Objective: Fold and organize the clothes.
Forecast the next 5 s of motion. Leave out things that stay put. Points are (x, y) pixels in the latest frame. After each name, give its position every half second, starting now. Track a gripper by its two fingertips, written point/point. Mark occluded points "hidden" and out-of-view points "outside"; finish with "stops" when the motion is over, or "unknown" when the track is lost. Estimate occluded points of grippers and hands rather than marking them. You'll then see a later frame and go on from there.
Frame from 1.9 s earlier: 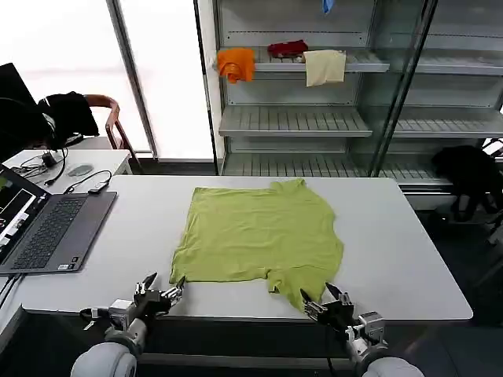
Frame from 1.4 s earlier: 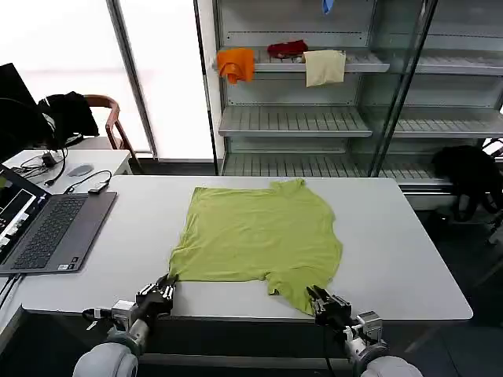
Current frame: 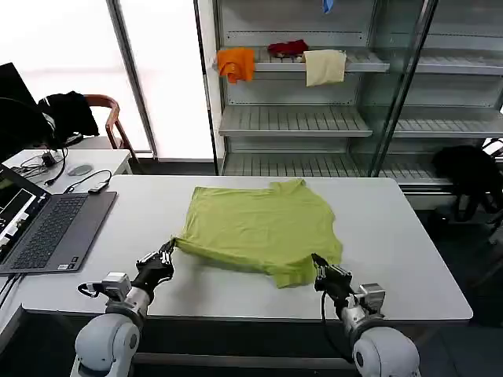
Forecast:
green T-shirt: (261, 228) (260, 224) (259, 220) (258, 218) (258, 218) (258, 218) (258, 220) (258, 223) (256, 231) (248, 247) (242, 258)
robot's left gripper: (173, 236)/(173, 236) (175, 223)/(175, 223) (166, 223)/(191, 222) (167, 220)/(191, 220) (168, 231)/(193, 233) (171, 235)/(191, 237) (186, 241)/(186, 241) (188, 245)/(188, 245) (165, 251)/(165, 251) (157, 274)/(157, 274) (150, 286)/(151, 286)
robot's right gripper: (310, 245)/(310, 245) (308, 221)/(308, 221) (291, 213)/(315, 209) (299, 208)/(323, 206) (313, 228)/(337, 225) (328, 240)/(328, 240) (329, 242)/(329, 242) (329, 244)/(329, 244) (326, 248)/(326, 248) (319, 270)/(319, 270) (307, 290)/(328, 284)

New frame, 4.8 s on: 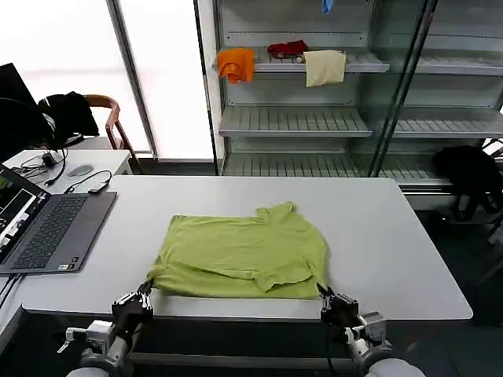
green T-shirt: (244, 256) (241, 259) (239, 261) (239, 261) (239, 261) (238, 259) (237, 258) (235, 258) (233, 259) (234, 266) (235, 270)
robot's left gripper: (152, 282)/(152, 282) (129, 288)/(160, 290) (119, 275)/(149, 275) (146, 232)/(172, 232) (160, 215)/(183, 218) (170, 222)/(177, 223) (177, 225)/(178, 225) (175, 221)/(175, 221) (172, 220)/(173, 220) (169, 234)/(170, 234) (169, 247)/(170, 248)
robot's right gripper: (316, 284)/(316, 284) (309, 290)/(337, 282) (318, 264)/(346, 258) (297, 220)/(323, 216) (281, 206)/(304, 203) (292, 207)/(292, 207) (287, 210)/(287, 210) (283, 208)/(283, 208) (278, 206)/(278, 206) (287, 228)/(287, 228) (292, 239)/(292, 239)

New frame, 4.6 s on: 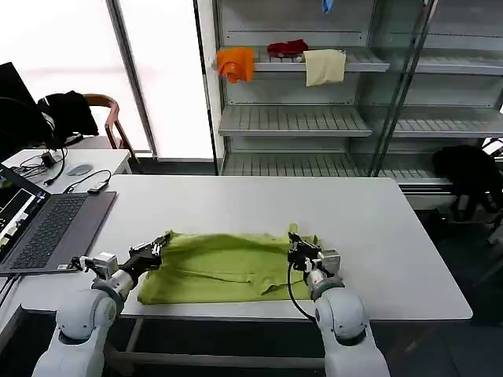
green T-shirt: (234, 268) (235, 271) (236, 273) (236, 273) (236, 273) (236, 273) (238, 273) (236, 272) (191, 265) (159, 255) (170, 257)
robot's left gripper: (168, 237)/(169, 237) (170, 249)/(171, 249) (158, 251)/(181, 256) (151, 250)/(176, 254) (144, 259)/(170, 259) (149, 265)/(165, 264) (162, 268)/(162, 268) (159, 264)/(159, 264) (116, 238)/(116, 238) (89, 208)/(89, 208) (154, 214)/(155, 214)
robot's right gripper: (289, 231)/(289, 231) (293, 241)/(293, 241) (287, 250)/(313, 244) (305, 254)/(332, 247) (314, 233)/(343, 229) (309, 222)/(337, 220) (311, 221)/(339, 219) (314, 219)/(342, 217) (317, 221)/(345, 220) (317, 227)/(345, 225) (318, 232)/(346, 229)

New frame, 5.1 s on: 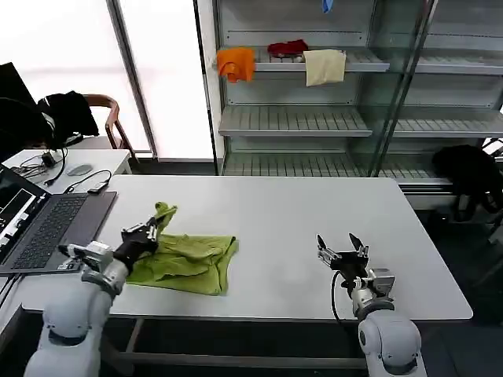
green T-shirt: (174, 258) (182, 261) (189, 262) (189, 263) (189, 264) (189, 264) (190, 264) (191, 264) (190, 264) (174, 259) (131, 240)
robot's left gripper: (166, 216)/(166, 216) (203, 233)/(203, 233) (209, 240)/(234, 249) (227, 253)/(253, 262) (186, 231)/(212, 235) (147, 239)/(173, 240) (142, 250)/(167, 250) (159, 255)/(159, 255) (162, 255)/(162, 255) (150, 247)/(150, 247) (104, 217)/(104, 217)

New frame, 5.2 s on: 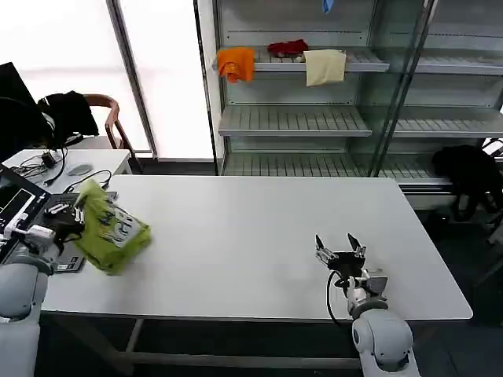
green T-shirt: (108, 230) (133, 237) (178, 243) (222, 249) (231, 251) stops
robot's left gripper: (87, 199)/(87, 199) (135, 209)/(135, 209) (219, 240)/(219, 241) (251, 229)/(273, 245) (261, 217)/(287, 231) (210, 210)/(238, 220) (175, 222)/(202, 228) (165, 227)/(193, 231) (168, 230)/(195, 234) (167, 234)/(195, 238) (166, 235)/(194, 239)
robot's right gripper: (317, 232)/(344, 230) (327, 238)/(354, 237) (331, 241)/(358, 240) (321, 235)/(347, 234) (301, 236)/(326, 235) (275, 234)/(283, 234) (271, 236)/(271, 236) (271, 236)/(271, 236) (272, 229)/(291, 233) (270, 235)/(292, 237) (268, 236)/(268, 236)

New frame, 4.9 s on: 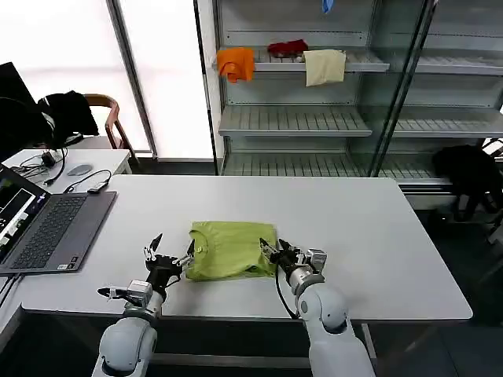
green T-shirt: (232, 251) (231, 251) (236, 250) (254, 247) (262, 246) stops
robot's left gripper: (166, 235)/(193, 239) (165, 235)/(192, 239) (165, 235)/(192, 239) (167, 234)/(194, 237) (167, 233)/(195, 236) (174, 228)/(202, 232) (174, 228)/(203, 231) (171, 232)/(200, 235) (167, 233)/(195, 236) (156, 236)/(184, 236) (159, 243)/(185, 242)
robot's right gripper: (270, 236)/(270, 236) (266, 235)/(266, 235) (270, 233)/(270, 233) (285, 228)/(285, 228) (296, 227)/(296, 227) (287, 232)/(311, 230) (285, 242)/(310, 235) (288, 257)/(313, 248) (302, 264)/(328, 254) (338, 262)/(366, 255) (353, 257)/(383, 251)

